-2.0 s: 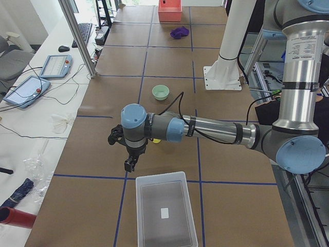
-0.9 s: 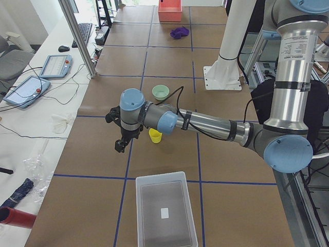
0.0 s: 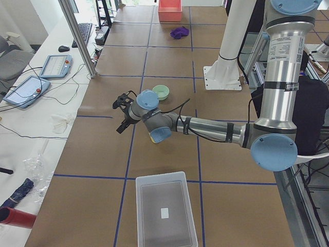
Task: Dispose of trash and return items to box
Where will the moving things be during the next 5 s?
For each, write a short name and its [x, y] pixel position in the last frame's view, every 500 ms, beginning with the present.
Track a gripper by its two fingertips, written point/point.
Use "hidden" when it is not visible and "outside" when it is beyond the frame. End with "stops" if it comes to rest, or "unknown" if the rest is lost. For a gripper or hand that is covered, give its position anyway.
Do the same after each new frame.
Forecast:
yellow cup: [155, 135] [155, 135] [155, 135] [155, 134] [155, 134] [149, 147] [148, 176] [153, 180] [157, 184] [159, 189] [157, 198]
robot's left gripper: [120, 130]/[130, 119] [140, 138]/[144, 126] [149, 140]/[151, 132] [151, 139]/[152, 138] [154, 133]/[155, 133] [144, 147]/[145, 146] [141, 177]/[142, 177] [148, 190]/[148, 190] [155, 185]/[155, 184] [151, 186]/[159, 178] [136, 164]/[149, 151]

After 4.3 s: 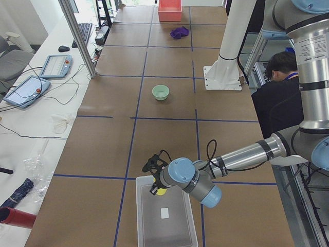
yellow cup: [160, 186] [158, 195] [155, 204] [152, 210] stops
purple cloth: [179, 32] [179, 32] [179, 32] [179, 32] [179, 32] [176, 29] [172, 25] [170, 12] [169, 4] [170, 5] [173, 10]
robot's left gripper: [154, 186]/[158, 181] [141, 175]/[154, 162] [128, 151]/[141, 139] [123, 146]/[137, 134] [122, 144]/[136, 133] [122, 144]/[136, 132] [123, 144]/[136, 132] [123, 143]/[137, 132] [123, 143]/[137, 131] [123, 141]/[136, 129] [129, 127]/[140, 114]
robot's right gripper: [156, 5]/[155, 1] [156, 6]/[154, 2] [161, 18]/[159, 13] [169, 31]/[167, 26] [174, 36]/[172, 33] [173, 34]/[173, 34] [169, 16]/[169, 16] outside outside outside outside

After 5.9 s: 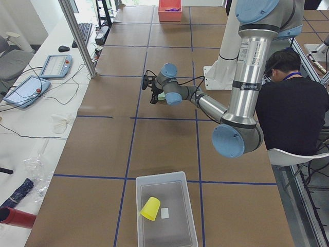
light green bowl: [160, 92] [160, 92] [160, 92] [153, 90] [146, 94] [148, 129] [156, 167] [160, 181] [163, 188] [166, 195] [166, 195]
robot's left gripper: [152, 103]/[153, 92] [159, 99]/[159, 91] [162, 102]/[162, 96] [160, 93]/[160, 93] [143, 97]/[143, 97] [130, 134]/[130, 134] [144, 178]/[144, 177] [156, 197]/[156, 196] [154, 198]/[160, 192] [136, 175]/[148, 161] [129, 159]/[140, 145]

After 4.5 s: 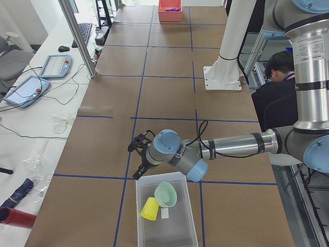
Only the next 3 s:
robot's left gripper: [138, 177]/[150, 164] [129, 159]/[140, 145] [139, 169]/[147, 153] [148, 178]/[152, 160] stops
robot's right gripper: [162, 1]/outside [163, 1]/outside [166, 3]/outside [167, 3]/outside [168, 4]/[168, 0] [168, 6]/[168, 2] [167, 7]/[167, 3]

